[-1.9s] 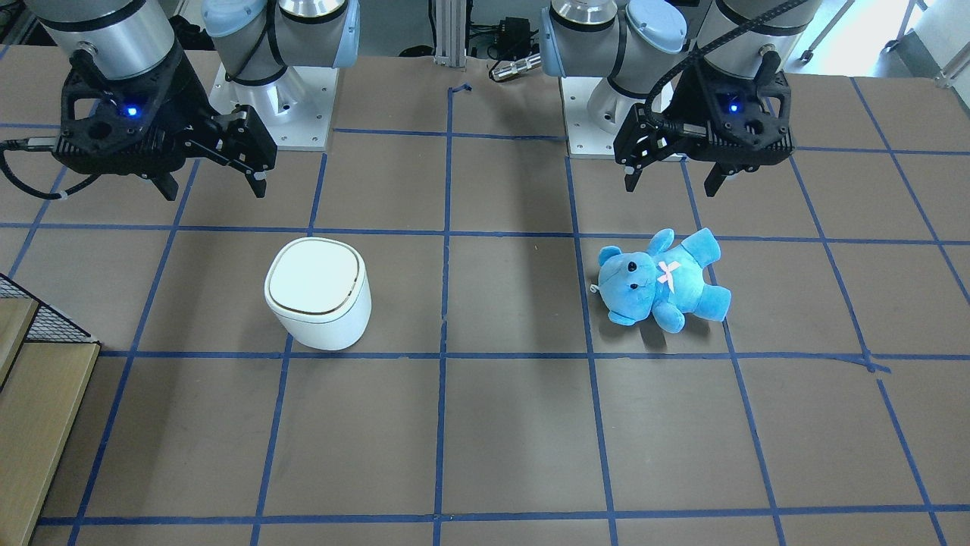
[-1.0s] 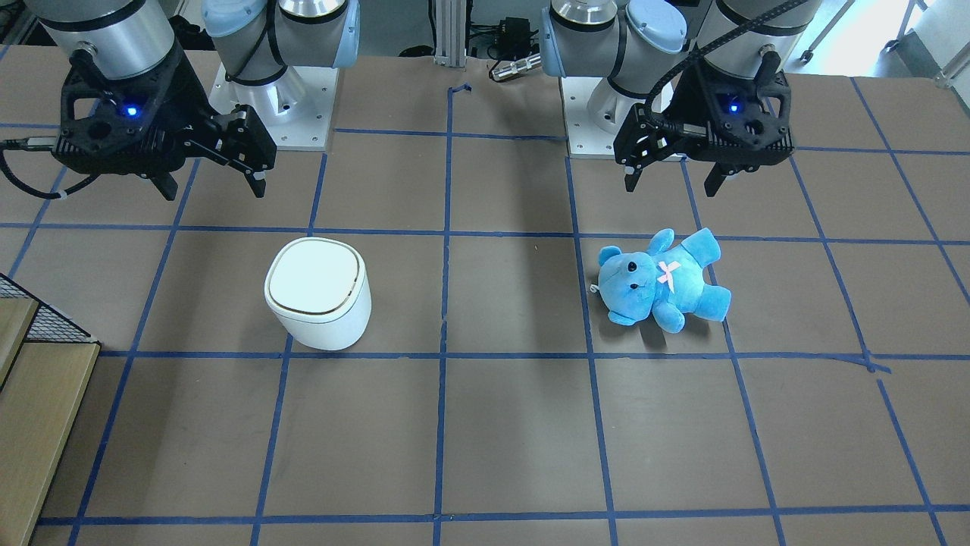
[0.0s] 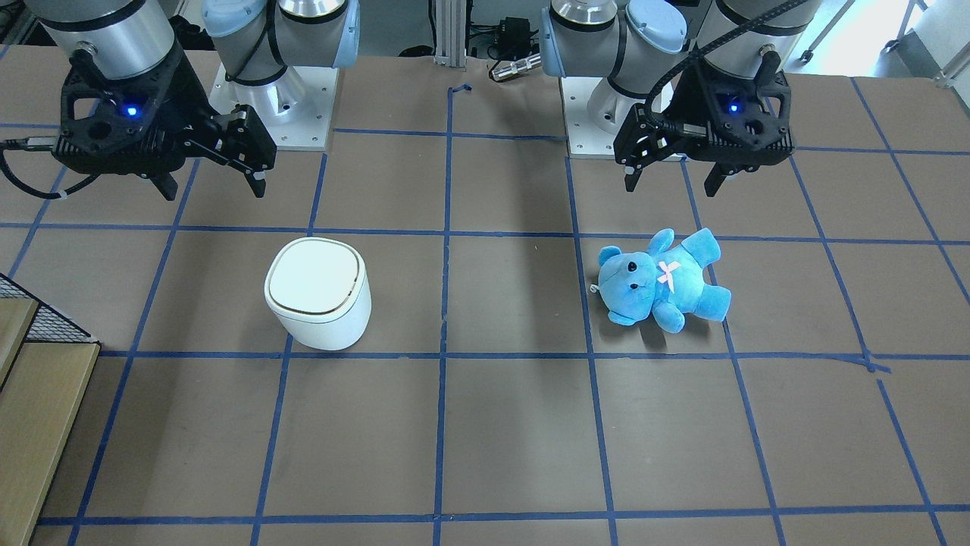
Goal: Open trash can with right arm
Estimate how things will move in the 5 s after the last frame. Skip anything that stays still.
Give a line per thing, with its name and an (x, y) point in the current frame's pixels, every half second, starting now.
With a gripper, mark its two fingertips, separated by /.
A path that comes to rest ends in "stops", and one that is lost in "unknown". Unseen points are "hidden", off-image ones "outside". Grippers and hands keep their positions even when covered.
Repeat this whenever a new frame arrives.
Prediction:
robot's right gripper: (259, 192)/(177, 193) (262, 191)/(181, 191) (271, 197)/(234, 197) (311, 213)/(311, 213) (319, 252)/(319, 252) (304, 264)/(304, 264) (304, 268)/(304, 268) (304, 274)/(304, 274) (285, 264)/(285, 264) (269, 239)/(269, 239) (250, 210)/(248, 210)

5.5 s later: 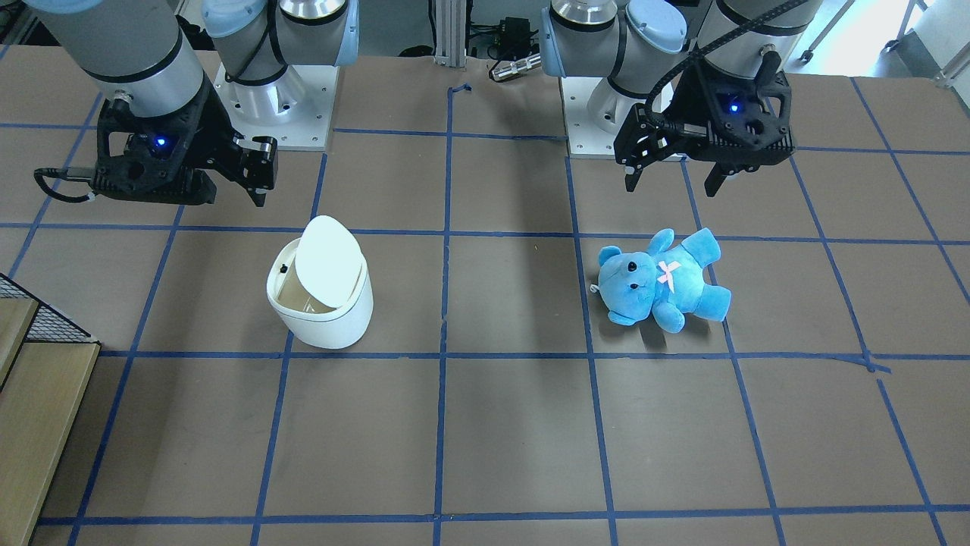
robot's right gripper: (262, 198)/(209, 194) (257, 197)/(177, 196) (247, 191)/(165, 195) (231, 175)/(147, 182) (226, 177)/(144, 175) (231, 176)/(149, 172) (245, 172)/(166, 169) (254, 168)/(177, 167) (248, 174)/(168, 171) (243, 185)/(163, 179) (249, 185)/(169, 180)

